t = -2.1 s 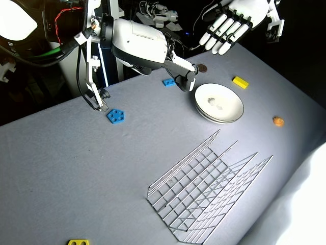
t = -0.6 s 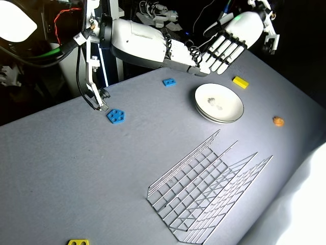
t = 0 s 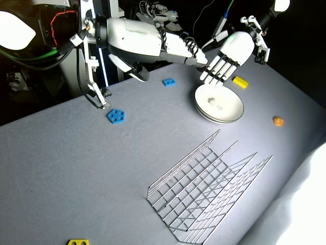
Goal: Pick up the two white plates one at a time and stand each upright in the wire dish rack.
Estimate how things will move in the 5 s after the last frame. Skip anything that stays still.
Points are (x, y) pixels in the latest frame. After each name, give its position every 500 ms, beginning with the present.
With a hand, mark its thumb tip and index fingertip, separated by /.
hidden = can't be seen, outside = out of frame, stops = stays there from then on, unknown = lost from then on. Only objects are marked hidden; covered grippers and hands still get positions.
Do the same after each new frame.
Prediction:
white plate: (219, 103) (219, 103) (219, 103) (219, 103) (219, 103) (219, 103) (215, 105) (212, 107) stops
left robot hand: (147, 80)/(204, 66) (147, 79)/(205, 65) (148, 78)/(205, 65) (149, 79)/(205, 65) (148, 77)/(205, 65) (149, 76)/(206, 63) (150, 75)/(205, 66) (150, 88)/(198, 82) (158, 103)/(198, 100) (174, 107)/(210, 102) (188, 108)/(222, 102)
right robot hand: (202, 48)/(201, 79) (204, 53)/(206, 87) (210, 61)/(214, 92) (210, 62)/(215, 93) (209, 63)/(214, 93) (208, 63)/(213, 94) (203, 65)/(207, 97) (198, 68)/(200, 100) stops

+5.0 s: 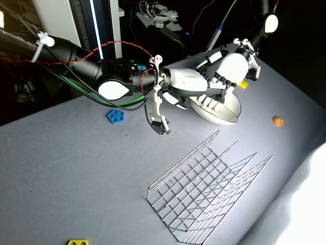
white plate: (213, 107) (215, 108) (215, 108) (215, 107) (216, 106) (216, 104) (219, 100) (223, 92) (230, 86) (229, 86) (231, 97)
left robot hand: (188, 108)/(222, 102) (193, 115)/(223, 110) (197, 118)/(224, 117) (197, 116)/(219, 114) (198, 114)/(216, 111) (200, 111)/(217, 109) (205, 102)/(225, 101) (211, 88)/(232, 90) (218, 79)/(242, 87) (217, 77)/(242, 91) (219, 84)/(244, 102)
right robot hand: (196, 69)/(200, 101) (196, 70)/(201, 101) (196, 70)/(202, 101) (197, 69)/(203, 100) (200, 66)/(206, 96) (207, 55)/(215, 86) (217, 46)/(227, 79) (222, 40)/(234, 73) (224, 41)/(235, 75) (222, 48)/(233, 81) (220, 54)/(231, 87)

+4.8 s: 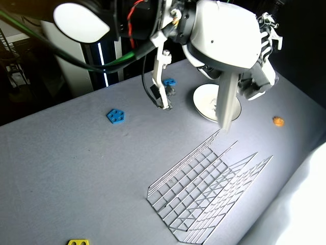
white plate: (228, 88) (234, 111) (230, 126) (228, 143) (226, 153) (221, 153) (216, 155) (214, 165) (219, 180) (227, 187) (225, 186)
left robot hand: (218, 77)/(241, 94) (222, 93)/(248, 115) (216, 109)/(240, 134) (213, 128)/(237, 151) (209, 138)/(236, 163) (204, 140)/(230, 166) (198, 142)/(224, 168) (197, 153)/(222, 180) (202, 168)/(225, 197) (210, 176)/(234, 204) (208, 176)/(230, 204)
right robot hand: (221, 53)/(232, 86) (220, 56)/(230, 89) (218, 59)/(229, 92) (216, 61)/(228, 94) (215, 63)/(227, 95) (214, 64)/(226, 96) stops

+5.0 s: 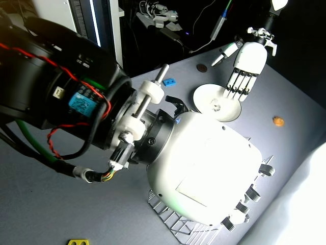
white plate: (225, 186) (222, 185) (216, 185) (210, 187) (210, 188) stops
white plate: (218, 104) (218, 104) (218, 104) (218, 104) (218, 104) (218, 104) (218, 104) (218, 103) (221, 103) (223, 102) (225, 101)
left robot hand: (208, 176)/(230, 204) (206, 177)/(227, 205) (201, 180)/(221, 208) (196, 181)/(215, 207) (196, 181)/(214, 206) (195, 181)/(217, 215) (193, 181)/(230, 237) (195, 176)/(247, 234) (203, 141)/(254, 185) (210, 107)/(262, 135) (215, 81)/(266, 97)

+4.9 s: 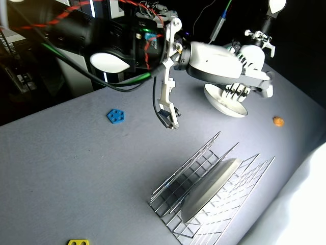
white plate: (225, 101) (226, 100) (226, 100) (226, 100) (226, 100) (227, 100) (226, 100) (225, 102) (221, 103) (215, 101) (217, 96)
left robot hand: (216, 79)/(268, 96) (211, 88)/(258, 99) (207, 102)/(252, 100) (205, 112)/(247, 101) (206, 111)/(242, 105) (208, 110)/(236, 109) (211, 110)/(231, 108) (211, 111)/(228, 110) (208, 112)/(224, 111) (202, 108)/(219, 109) (207, 100)/(228, 102)
right robot hand: (214, 67)/(223, 97) (212, 68)/(223, 97) (211, 69)/(223, 97) (210, 70)/(223, 97) (210, 70)/(223, 97) (210, 70)/(223, 97) (211, 70)/(223, 98) (211, 71)/(225, 98) (215, 69)/(229, 94) (219, 67)/(234, 90) (219, 66)/(234, 90)

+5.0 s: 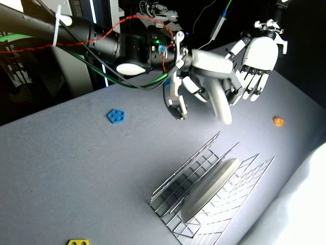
white plate: (211, 190) (211, 190) (211, 190) (211, 190) (211, 190) (213, 192) (216, 196) (218, 199) stops
white plate: (217, 96) (231, 84) (237, 86) (232, 97) (225, 109) (222, 119) (219, 130) (217, 141) (218, 139) (214, 146) (209, 152)
wire dish rack: (210, 193) (210, 193) (210, 193) (210, 193) (210, 193) (212, 195) (214, 198) (216, 201) stops
left robot hand: (207, 100)/(228, 102) (219, 88)/(243, 92) (224, 86)/(248, 98) (220, 93)/(240, 112) (214, 101)/(232, 124) (211, 110)/(228, 133) (209, 120)/(226, 144) (207, 128)/(224, 153) (209, 126)/(225, 152) (206, 130)/(219, 159) (203, 136)/(213, 166)

